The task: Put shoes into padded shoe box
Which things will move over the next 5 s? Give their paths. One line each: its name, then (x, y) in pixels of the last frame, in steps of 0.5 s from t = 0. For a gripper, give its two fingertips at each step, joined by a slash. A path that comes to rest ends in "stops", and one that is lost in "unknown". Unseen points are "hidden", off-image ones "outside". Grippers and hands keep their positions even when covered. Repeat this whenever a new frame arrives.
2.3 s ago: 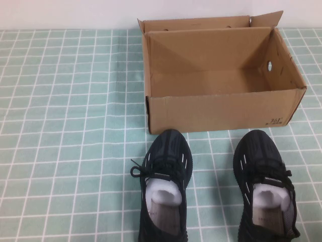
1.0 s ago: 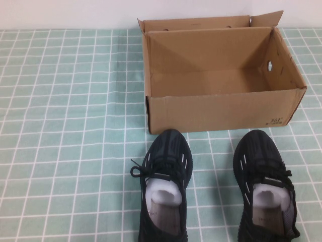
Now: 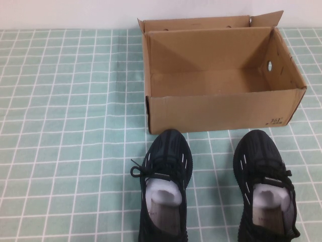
robot's right gripper: outside outside (321, 111)/(321, 111) (290, 162)/(302, 141) (269, 173)/(281, 152) (269, 180)/(280, 159) (263, 172)/(273, 153) (262, 176)/(272, 157) (268, 168)/(277, 154) (276, 161)/(276, 161) (277, 147)/(277, 147)

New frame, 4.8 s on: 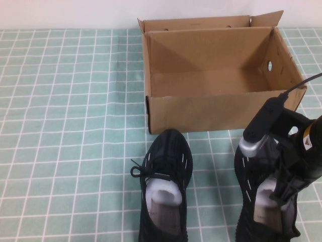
black sneaker: (266, 191) (244, 149) (200, 82) (217, 36) (201, 50) (209, 53) (214, 65) (212, 71) stops
robot's right gripper: (280, 163)/(280, 163) (258, 94)/(258, 94) outside outside outside outside (220, 4)/(224, 6) outside outside outside outside

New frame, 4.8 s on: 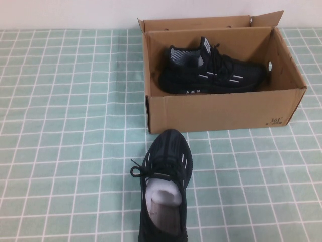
black sneaker: (165, 189) (165, 189) (165, 189) (165, 189) (165, 189) (212, 159) (248, 93) (237, 49) (218, 63) (221, 71) (225, 79)
robot's left gripper: outside outside (98, 98)/(98, 98) (149, 187)/(150, 204) (166, 172)/(167, 195) (188, 158)/(188, 159) (247, 27)/(249, 28) outside (239, 28)/(240, 28) (249, 43)/(250, 43) (255, 59)/(255, 58)

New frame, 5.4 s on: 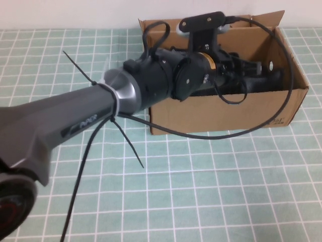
robot's left gripper: (246, 69)/(254, 68) (217, 22)/(222, 24) (109, 10)/(110, 10) (58, 175)/(58, 175) (44, 203)/(45, 203) (41, 193)/(41, 193) (13, 177)/(13, 177) outside outside stops

